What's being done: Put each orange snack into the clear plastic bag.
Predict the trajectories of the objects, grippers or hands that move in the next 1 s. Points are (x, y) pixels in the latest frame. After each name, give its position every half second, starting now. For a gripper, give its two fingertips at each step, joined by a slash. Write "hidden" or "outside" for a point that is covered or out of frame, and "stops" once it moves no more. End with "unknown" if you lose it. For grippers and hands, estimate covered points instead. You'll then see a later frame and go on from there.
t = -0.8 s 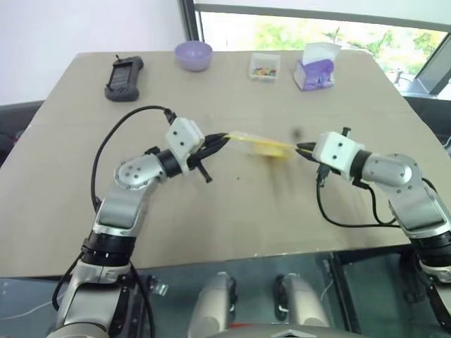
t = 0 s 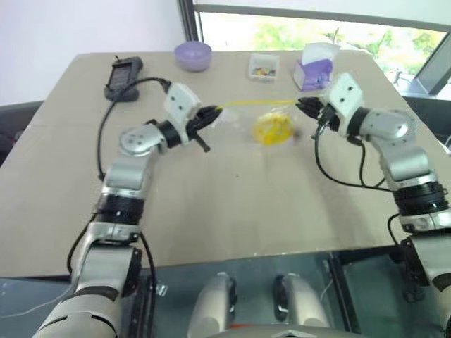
clear plastic bag with yellow zipper: (255, 125) (251, 141) (249, 159)
round orange snack: (273, 129) (268, 143) (268, 158)
left gripper: (219, 106)/(222, 110) (227, 150)/(228, 153) (211, 163)/(225, 185)
right gripper: (298, 99)/(296, 104) (292, 151)/(291, 155) (307, 157)/(295, 182)

